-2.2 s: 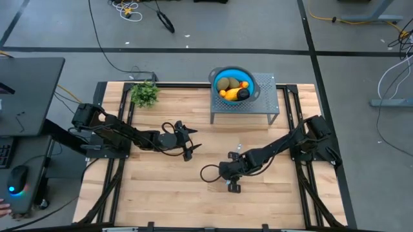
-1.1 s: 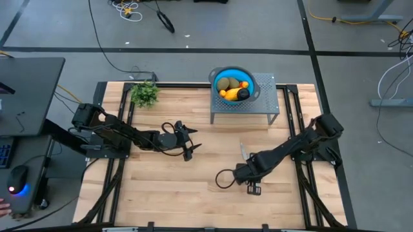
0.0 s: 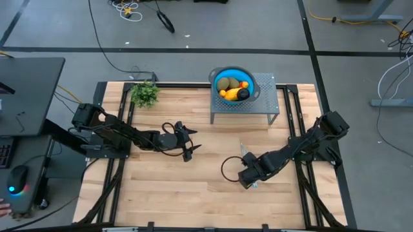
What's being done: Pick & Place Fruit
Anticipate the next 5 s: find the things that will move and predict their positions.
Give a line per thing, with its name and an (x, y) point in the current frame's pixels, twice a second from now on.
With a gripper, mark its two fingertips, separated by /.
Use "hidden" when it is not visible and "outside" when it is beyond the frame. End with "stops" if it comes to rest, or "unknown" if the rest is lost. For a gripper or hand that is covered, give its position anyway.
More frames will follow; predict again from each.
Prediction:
knife with light blue handle: (248, 164) (248, 164) (249, 164) (247, 165) (245, 160) (256, 148) (264, 136) (266, 125) (267, 114) (265, 106) (261, 98)
robot's right gripper: (250, 175)/(254, 172) (250, 175)/(253, 173) (251, 173)/(254, 171) (253, 172)/(254, 171) (250, 166)/(251, 165) (259, 164)/(260, 163) (270, 149)/(271, 149) (269, 135)/(271, 135) (265, 120)/(267, 120) (263, 104)/(265, 104) (261, 99)/(262, 100)

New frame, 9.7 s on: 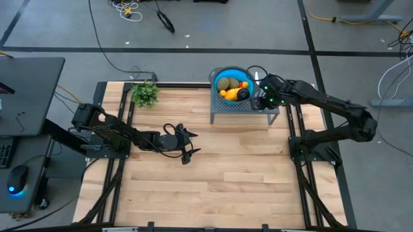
robot's left gripper: (198, 136)/(201, 149) (198, 136)/(201, 149) (197, 135)/(201, 147) (201, 134)/(204, 146) (203, 126)/(206, 140) (197, 123)/(198, 127) (189, 128)/(189, 128) (173, 126)/(173, 126) (165, 128)/(165, 128) (159, 127)/(159, 128) (161, 128)/(161, 128)
robot's right gripper: (257, 106)/(262, 105) (261, 105)/(266, 104) (256, 118)/(260, 116) (248, 131)/(251, 126) (238, 126)/(240, 120) (234, 125)/(235, 121) (238, 127)/(238, 126) (250, 129)/(250, 128) (253, 132)/(253, 132) stops

